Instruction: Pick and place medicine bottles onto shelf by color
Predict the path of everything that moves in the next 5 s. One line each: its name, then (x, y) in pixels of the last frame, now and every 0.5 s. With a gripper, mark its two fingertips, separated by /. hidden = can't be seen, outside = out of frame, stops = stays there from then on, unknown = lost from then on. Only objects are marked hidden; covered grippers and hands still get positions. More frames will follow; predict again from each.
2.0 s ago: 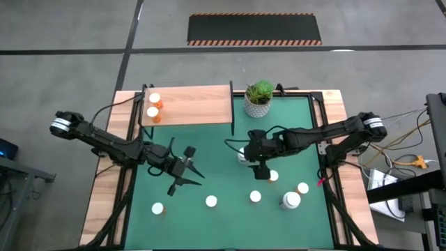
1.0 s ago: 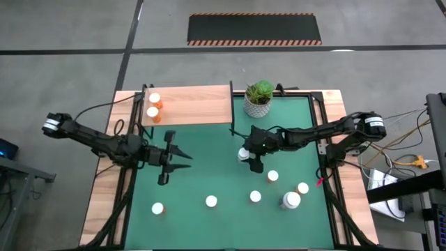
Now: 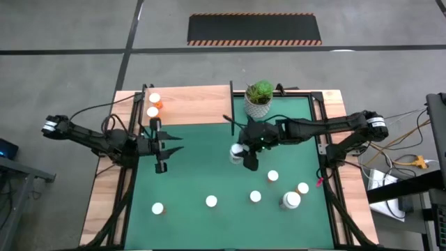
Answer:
white medicine bottle: (237, 153) (222, 126) (218, 109) stops
orange pill bottle with white cap: (211, 202) (211, 202) (211, 202) (211, 202) (211, 202) (211, 202) (211, 202) (211, 202) (211, 202) (211, 202) (207, 179)
robot's right gripper: (233, 152)/(235, 143) (215, 120)/(218, 111) (215, 109)/(218, 101) (217, 108)/(220, 100) (217, 109)/(222, 97) (223, 116)/(227, 105) (226, 152)/(226, 140) (220, 191)/(217, 176) (214, 207)/(210, 190) (209, 207)/(205, 194) (209, 203)/(207, 193)

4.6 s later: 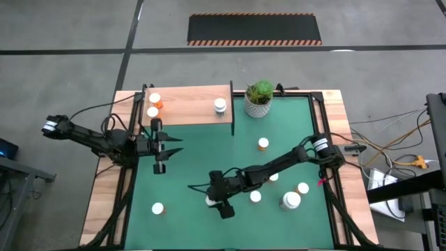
orange pill bottle with white cap: (211, 202) (206, 173) (200, 144) (194, 116) (192, 114) stops
robot's left gripper: (182, 141)/(183, 147) (182, 141)/(182, 147) (180, 140)/(181, 146) (177, 138)/(177, 144) (176, 137)/(176, 144) (176, 137)/(176, 144) (180, 140)/(181, 146) (202, 151)/(202, 157) (204, 138)/(204, 140) (196, 121)/(196, 121) (197, 119)/(197, 119)
robot's right gripper: (208, 206)/(206, 195) (209, 199)/(207, 188) (205, 160)/(205, 150) (191, 118)/(192, 108) (189, 114)/(190, 105) (189, 116)/(191, 104) (207, 123)/(207, 113) (232, 162)/(231, 157) (248, 169)/(247, 167) stops

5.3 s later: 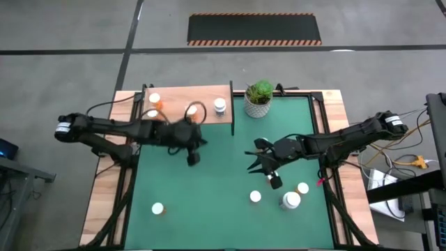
orange pill bottle with white cap: (159, 208) (159, 208) hidden hidden (159, 208) (159, 209) (178, 218) (196, 213) (194, 150) (187, 102) hidden
robot's left gripper: (207, 144)/(207, 144) (184, 194)/(184, 194) (162, 224)/(162, 224) (152, 211)/(158, 215) (152, 203)/(164, 210) (154, 205)/(165, 213) (160, 210)/(166, 216) (195, 212)/(199, 220) (186, 147)/(189, 155) (177, 85)/(182, 93) (184, 86)/(187, 94)

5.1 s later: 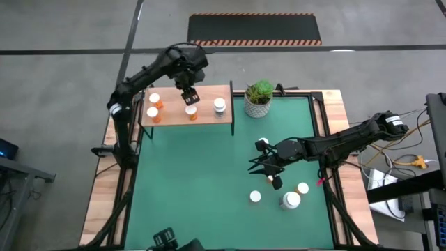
robot's left gripper: (185, 88)/(188, 95) (187, 90)/(190, 97) (187, 91)/(190, 100) (186, 89)/(190, 99) (190, 89)/(190, 90) (187, 93)/(187, 94) (189, 96)/(189, 96) (190, 96)/(190, 97) (191, 92)/(191, 93) (212, 115)/(212, 116) (216, 158)/(216, 159)

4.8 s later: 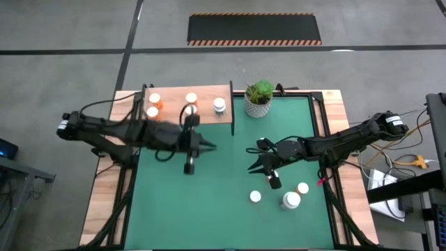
orange pill bottle with white cap: (263, 144) (263, 144) (263, 144) (263, 144) (263, 144) (263, 144) (263, 145) (263, 145) (263, 144) (243, 123) (217, 97)
robot's left gripper: (216, 147)/(216, 148) (215, 161)/(215, 162) (198, 145)/(198, 146) (190, 143)/(190, 144) (191, 144)/(191, 145) (191, 144)/(191, 145) (191, 144)/(191, 145) (191, 144)/(191, 145) (184, 139)/(184, 140) (176, 137)/(176, 138) (175, 137)/(175, 138)
robot's right gripper: (248, 172)/(248, 170) (249, 160)/(249, 158) (262, 143)/(264, 139) (261, 149)/(263, 136) (262, 149)/(265, 136) (261, 149)/(264, 137) (260, 148)/(264, 138) (261, 148)/(263, 141) (263, 148)/(265, 140) (240, 132)/(242, 122) (206, 102)/(208, 93)

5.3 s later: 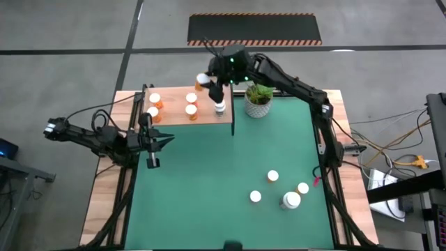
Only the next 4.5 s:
orange pill bottle with white cap: (202, 82) (204, 83) (206, 87) (208, 90) stops
robot's left gripper: (174, 136)/(174, 137) (174, 136)/(174, 137) (174, 136)/(174, 137) (174, 136)/(174, 137) (174, 136)/(174, 137) (177, 137)/(177, 138) (195, 126)/(195, 127) (209, 95)/(209, 95) (210, 86)/(210, 86) (209, 85)/(209, 85)
robot's right gripper: (202, 84)/(204, 76) (203, 83)/(206, 76) (206, 89)/(209, 81) (206, 89)/(209, 80) (215, 80)/(217, 77) (222, 94)/(222, 94) (239, 117)/(239, 117) (254, 134)/(254, 134) (259, 139)/(259, 139) (259, 139)/(259, 139)

